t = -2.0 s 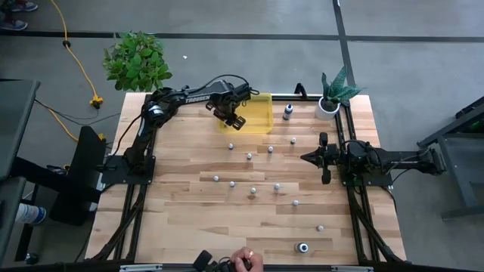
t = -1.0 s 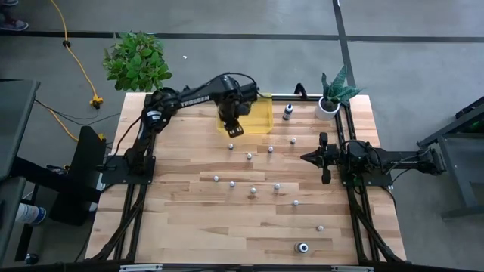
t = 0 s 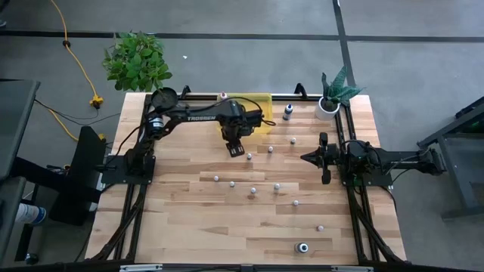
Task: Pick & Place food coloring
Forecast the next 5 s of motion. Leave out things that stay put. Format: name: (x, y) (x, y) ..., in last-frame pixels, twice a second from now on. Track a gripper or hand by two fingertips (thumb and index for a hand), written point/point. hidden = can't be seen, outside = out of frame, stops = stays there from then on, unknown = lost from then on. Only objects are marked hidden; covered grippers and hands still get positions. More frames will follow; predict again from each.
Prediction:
robot's left gripper: (230, 140)/(231, 146) (230, 142)/(232, 148) (231, 143)/(232, 147) (231, 145)/(231, 147) (234, 135)/(235, 137) (231, 119)/(232, 121) (230, 119)/(232, 120) (232, 121)/(233, 123) stops

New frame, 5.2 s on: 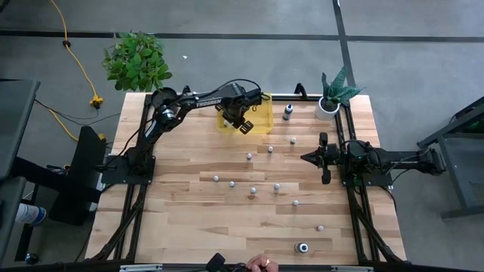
robot's left gripper: (231, 122)/(234, 125) (235, 116)/(238, 119) (235, 128)/(236, 132) (218, 144)/(218, 148) (213, 163)/(212, 167) (215, 166)/(212, 176) (218, 173)/(214, 182) (220, 173)/(216, 183) (219, 175)/(217, 180) (219, 175)/(219, 177) (230, 155)/(230, 157)

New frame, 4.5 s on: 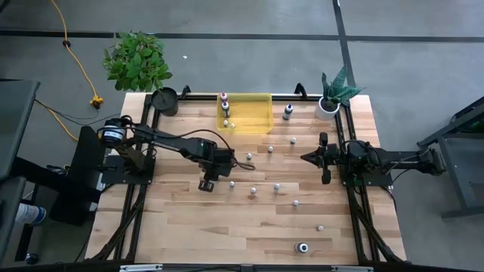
human hand: outside outside outside (250, 270)/(242, 270) (260, 270)/(253, 270) stops
robot's left gripper: (219, 175)/(218, 177) (229, 157)/(229, 159) (236, 124)/(237, 126) (239, 116)/(240, 117) (249, 118)/(250, 119) (248, 120)/(249, 121) stops

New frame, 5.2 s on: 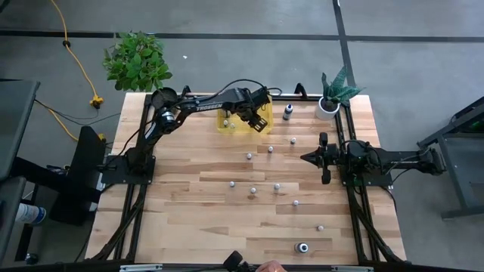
robot's left gripper: (249, 117)/(253, 120) (254, 111)/(258, 116) (254, 129)/(254, 135) (242, 149)/(240, 156) (230, 168)/(228, 174) (231, 177)/(229, 183) (233, 176)/(231, 185) (235, 178)/(233, 187) (234, 180)/(233, 185) (232, 181)/(232, 182) (239, 158)/(239, 160)

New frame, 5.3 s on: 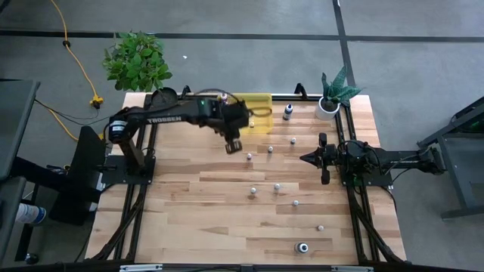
robot's left gripper: (238, 133)/(238, 134) (240, 116)/(240, 117) (243, 117)/(244, 118) (241, 120)/(242, 121) (241, 122)/(243, 123) (241, 122)/(244, 124) (242, 118)/(245, 121) (246, 113)/(248, 117) (256, 137)/(255, 143) (251, 152)/(248, 163) (252, 151)/(249, 162)

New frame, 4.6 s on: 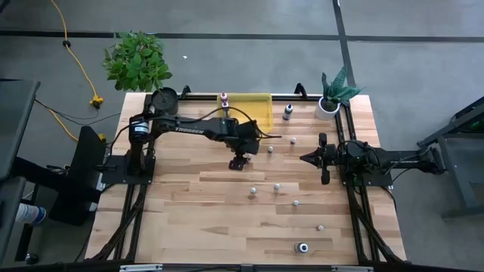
robot's left gripper: (251, 151)/(248, 162) (251, 151)/(249, 162) (251, 153)/(250, 161) (251, 153)/(250, 156) (253, 143)/(253, 145) (250, 131)/(251, 132) (243, 115)/(244, 116) (239, 111)/(241, 112) (236, 112)/(237, 112) stops

